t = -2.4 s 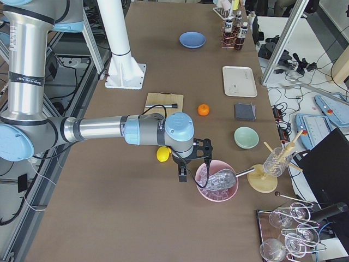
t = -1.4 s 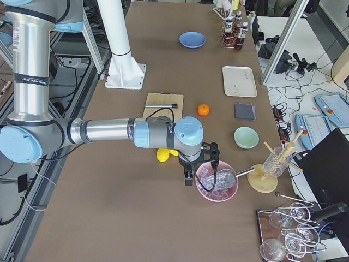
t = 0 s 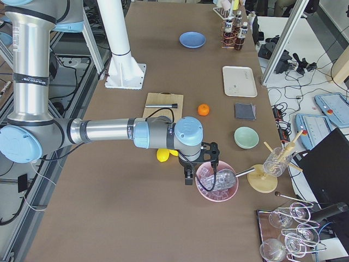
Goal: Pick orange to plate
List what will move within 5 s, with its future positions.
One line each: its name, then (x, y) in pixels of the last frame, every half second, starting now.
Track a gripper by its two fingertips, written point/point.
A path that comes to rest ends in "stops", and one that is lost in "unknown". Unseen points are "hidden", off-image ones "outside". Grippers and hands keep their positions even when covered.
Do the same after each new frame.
robot's left gripper: outside outside outside outside outside outside outside (201, 4)/(199, 8) (201, 15)/(200, 17) (201, 24)/(200, 27) (199, 31)/(198, 34)
robot's right gripper: (189, 160)/(189, 180) (189, 160)/(189, 180) (189, 159)/(189, 179) (189, 159)/(190, 179) (189, 159)/(190, 179) (189, 158)/(190, 178) (198, 142)/(199, 160) (207, 122)/(208, 138) (206, 108)/(205, 122) (203, 103)/(202, 116) (203, 100)/(201, 113)

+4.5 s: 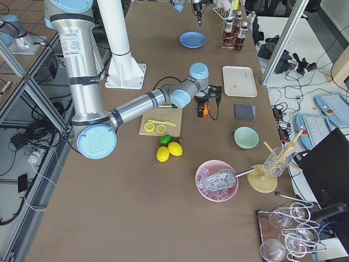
blue plate: (193, 40) (193, 40) (193, 40) (194, 41) (195, 42) (197, 39) (200, 35) (200, 38) (198, 46) (196, 55) (191, 61)
robot's left gripper: (201, 24)/(200, 26) (199, 31)/(198, 34) (198, 32)/(197, 35) (198, 34)/(197, 35) (197, 37)/(197, 37) (198, 35)/(198, 35) (200, 29)/(200, 29) (200, 34)/(200, 34) (200, 42)/(200, 42) (194, 49)/(194, 49) (191, 54)/(191, 54)
robot's right gripper: (203, 103)/(202, 116) (203, 100)/(201, 113) (203, 98)/(201, 110) (202, 96)/(200, 109) (202, 98)/(200, 110) (203, 98)/(200, 110) (205, 98)/(202, 111) (206, 97)/(204, 108) (206, 103)/(207, 113) (204, 104)/(204, 114) (202, 105)/(203, 115)

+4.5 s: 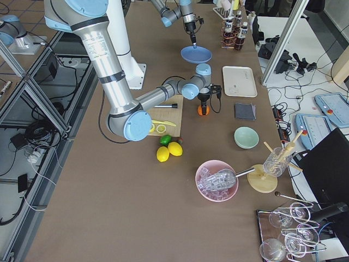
orange fruit: (203, 110) (204, 108) (205, 107) (205, 103) (205, 97) (205, 91) (194, 83) (181, 76) (178, 77) stops
blue plate: (196, 55) (192, 61) (187, 67) (184, 71) (183, 73) (182, 76) stops
robot's left gripper: (195, 48)/(195, 49) (191, 54)/(191, 54) (187, 59)/(187, 59) (183, 64)/(183, 64) (181, 66)/(181, 66) (183, 61)/(184, 65) (189, 54)/(188, 59) (196, 43)/(195, 48) (198, 38)/(196, 43) (199, 33)/(197, 38) (199, 22)/(196, 28)
robot's right gripper: (204, 104)/(204, 114) (202, 105)/(203, 115) (203, 106)/(204, 114) (205, 100)/(206, 109) (206, 96)/(206, 104) (201, 81)/(201, 90) (189, 75)/(189, 83) (180, 72)/(180, 80) (180, 71)/(179, 80) (182, 67)/(181, 76) (188, 63)/(187, 72)

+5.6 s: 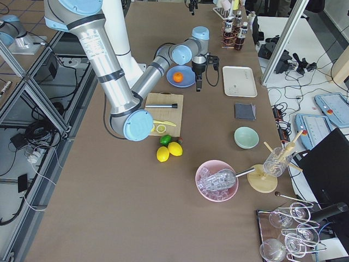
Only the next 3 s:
robot's left gripper: (197, 10)/(193, 16) (195, 1)/(191, 6) outside/(190, 4) outside outside stops
robot's right gripper: (197, 78)/(197, 89) (199, 109)/(203, 122) (193, 147)/(198, 164) (182, 172)/(185, 192) (183, 173)/(185, 193) (185, 171)/(187, 191) (185, 171)/(187, 190)

